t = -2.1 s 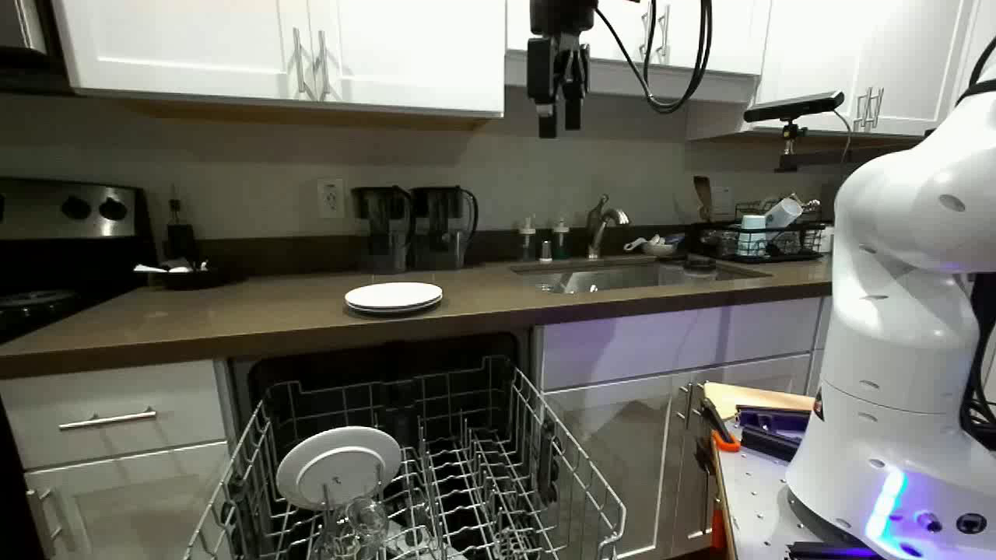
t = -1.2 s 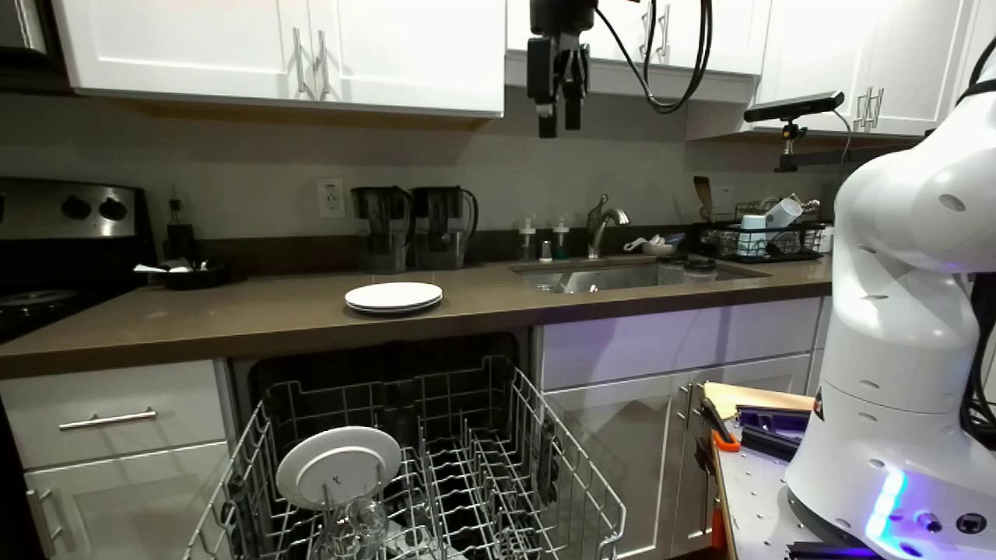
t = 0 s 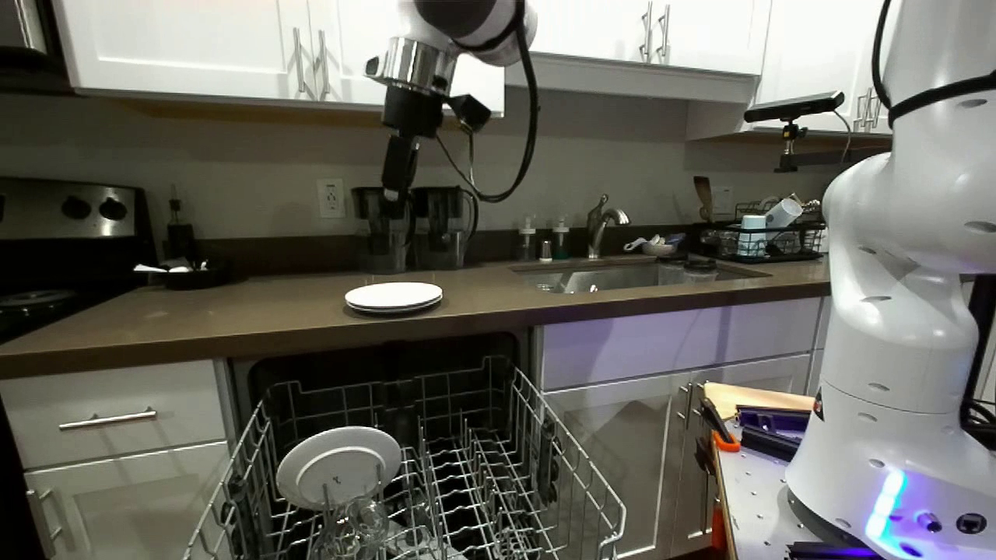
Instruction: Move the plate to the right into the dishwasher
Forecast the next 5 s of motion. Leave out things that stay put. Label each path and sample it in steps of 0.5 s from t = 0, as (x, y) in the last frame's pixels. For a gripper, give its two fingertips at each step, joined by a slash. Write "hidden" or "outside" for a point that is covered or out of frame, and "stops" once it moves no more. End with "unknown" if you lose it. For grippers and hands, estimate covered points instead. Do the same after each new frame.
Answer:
white plate: (339, 468) (339, 468) (339, 468) (339, 468) (339, 468) (339, 468) (339, 468) (339, 467) (344, 459) (353, 437) (364, 406)
gripper: (399, 210)/(390, 217) (367, 275)/(366, 288) (358, 318)/(356, 338) (344, 345)/(340, 367) (344, 363)/(339, 384) (349, 390)/(345, 414) (343, 426)/(338, 453) (335, 448)/(332, 465) (341, 448)/(340, 452) (345, 425)/(344, 429) (361, 387)/(361, 390)

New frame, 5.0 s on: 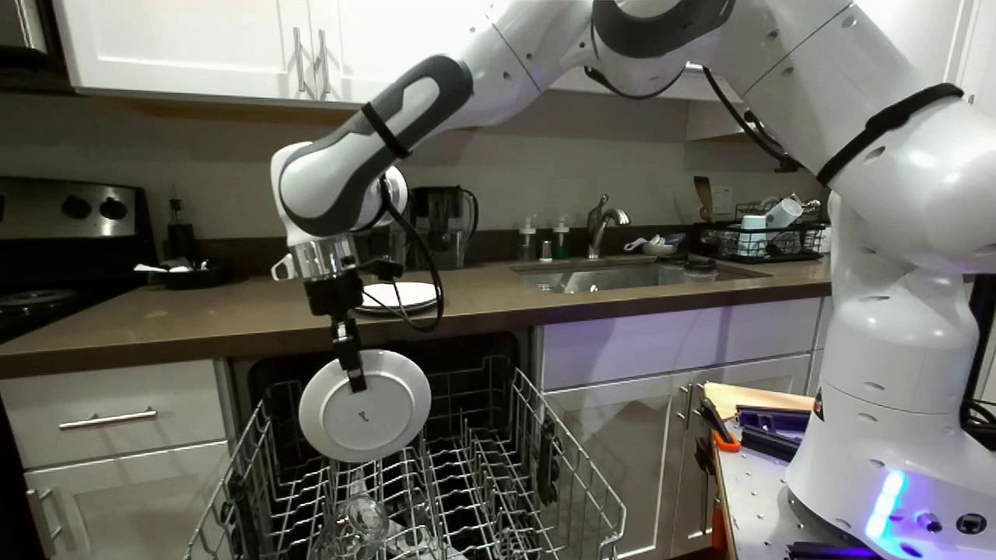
white plate: (364, 406) (399, 391) (433, 401) (463, 420) (479, 430) (485, 451) (477, 469) (469, 486) (466, 497) (465, 506) (469, 518)
gripper: (361, 387)/(361, 390) (394, 365)/(395, 368) (427, 374)/(428, 378) (465, 398)/(466, 403) (482, 403)/(484, 407) (492, 429)/(495, 433) (477, 454)/(479, 458) (469, 467)/(470, 472) (470, 475)/(472, 480) (466, 492)/(467, 497) (471, 496)/(473, 504)

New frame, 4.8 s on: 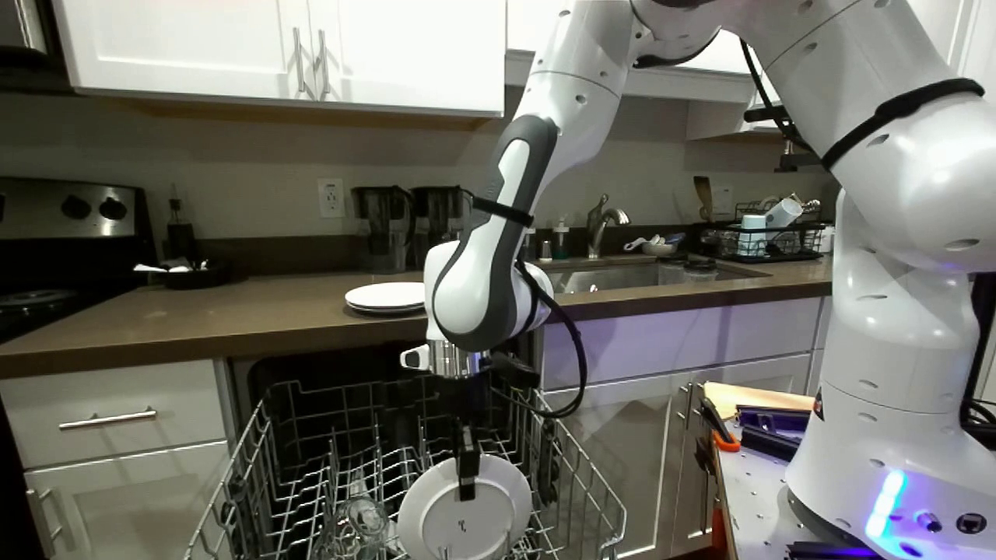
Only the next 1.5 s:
gripper: (466, 494)/(467, 499) (481, 497)/(486, 515) (481, 458)/(486, 485) (472, 402)/(477, 429)

